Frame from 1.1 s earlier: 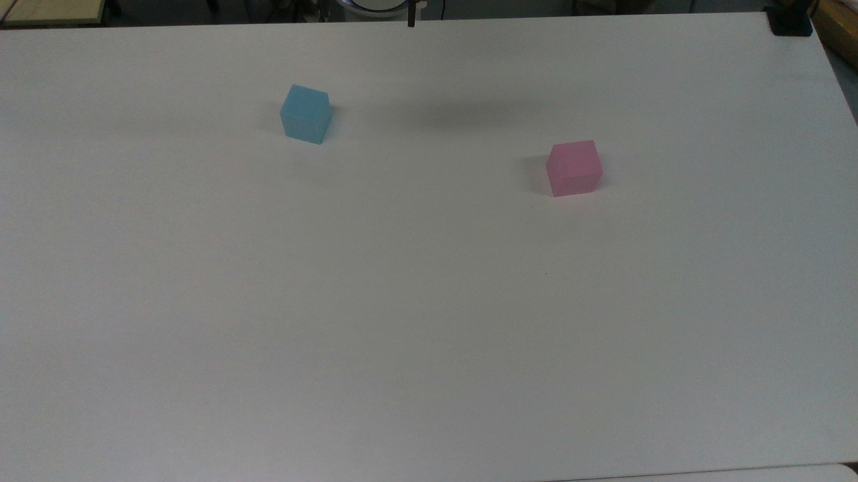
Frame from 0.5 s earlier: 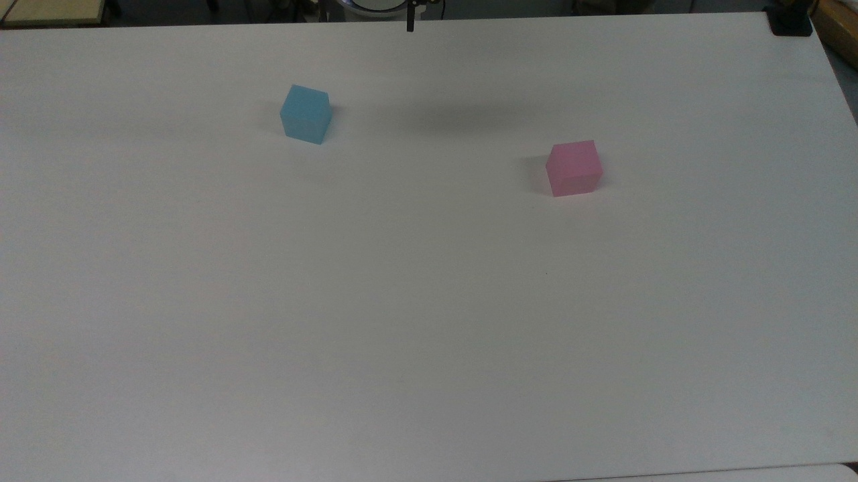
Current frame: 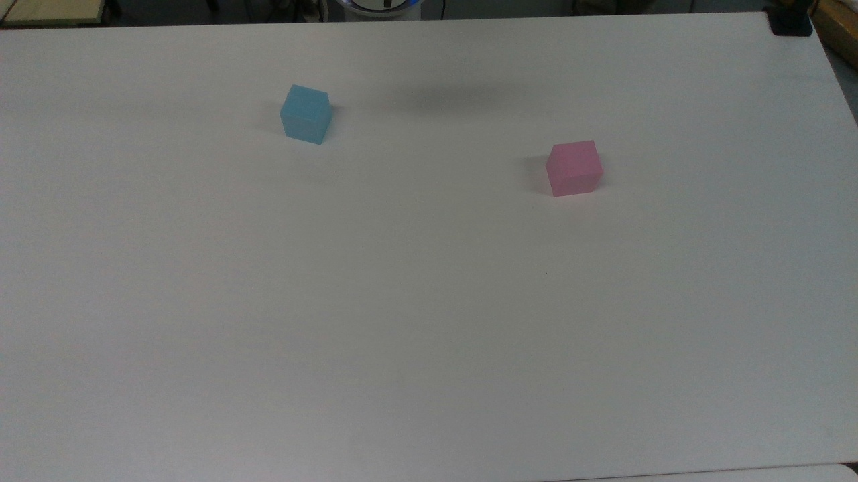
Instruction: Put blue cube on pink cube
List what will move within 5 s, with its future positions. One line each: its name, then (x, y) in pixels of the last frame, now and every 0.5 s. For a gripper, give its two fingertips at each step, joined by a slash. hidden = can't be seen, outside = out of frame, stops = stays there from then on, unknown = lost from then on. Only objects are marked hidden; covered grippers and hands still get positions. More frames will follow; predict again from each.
blue cube: (306, 114) (306, 114) (306, 114) (305, 114) (303, 117) (299, 117) (295, 111) (295, 111) (296, 111) (292, 97) (273, 45)
gripper: outside outside (269, 21)/(329, 38) (265, 74)/(318, 90) (273, 100)/(324, 115) (266, 95)/(317, 109) (256, 81)/(309, 94) (259, 95)/(311, 107) (273, 108)/(321, 118) (281, 111)/(314, 118) (254, 36)/(295, 44)

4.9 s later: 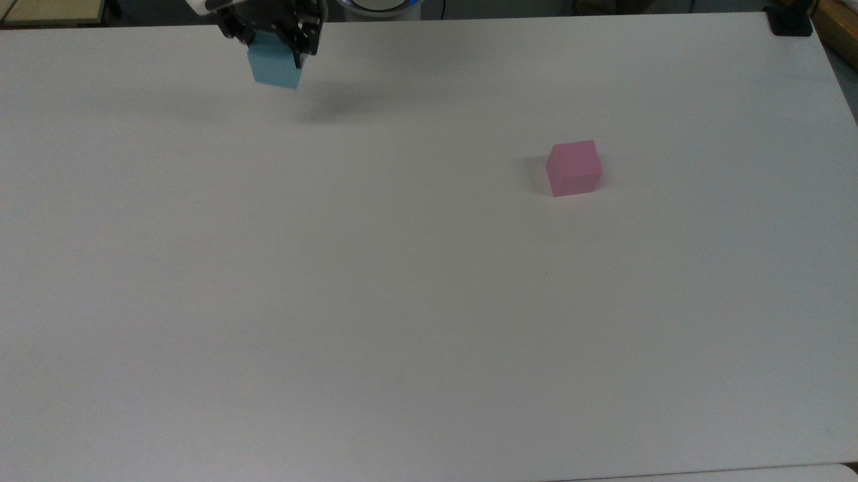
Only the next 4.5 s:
blue cube: (275, 56) (278, 7) (440, 61) (561, 114) (590, 130) (582, 143) stops
gripper: (259, 55)/(298, 63) outside/(302, 6) (436, 49)/(484, 47) (545, 121)/(585, 113) (573, 138)/(609, 133) (567, 148)/(603, 144) (562, 152)/(600, 149) (555, 142)/(612, 138) (519, 48)/(587, 46) (331, 22)/(407, 24)

